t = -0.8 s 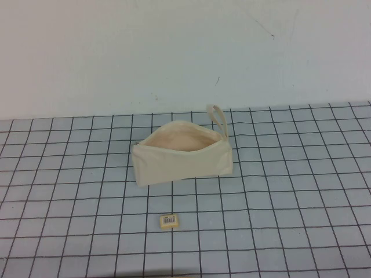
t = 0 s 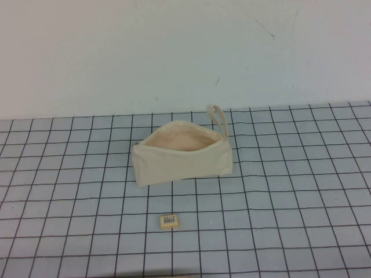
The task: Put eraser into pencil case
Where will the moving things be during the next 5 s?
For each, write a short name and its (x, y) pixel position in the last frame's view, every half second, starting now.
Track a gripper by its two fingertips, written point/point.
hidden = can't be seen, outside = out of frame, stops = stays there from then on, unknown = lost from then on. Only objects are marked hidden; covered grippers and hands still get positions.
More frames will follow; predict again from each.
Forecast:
small yellow eraser with barcode: (169, 221) (169, 221) (169, 221) (169, 221) (169, 221) (169, 221) (169, 221) (169, 221) (169, 221) (172, 213) (176, 203)
robot's left gripper: outside outside outside outside outside (105, 163)/(105, 163) (171, 200)/(174, 205) (170, 198)/(180, 212) (175, 204)/(184, 217) (178, 215)/(187, 229) (172, 219)/(179, 233)

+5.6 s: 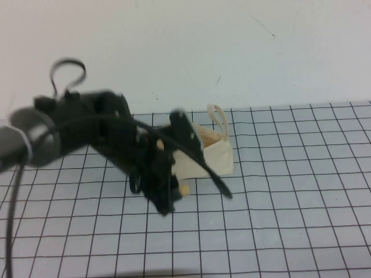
small yellow eraser with barcode: (180, 191) (189, 150) hidden hidden hidden hidden hidden hidden hidden hidden hidden
robot's left gripper: (182, 191)/(186, 199) (193, 100)/(203, 110) (178, 65)/(181, 68) (107, 5)/(107, 5) (111, 180)/(111, 180) (49, 237)/(49, 237) outside outside outside outside outside

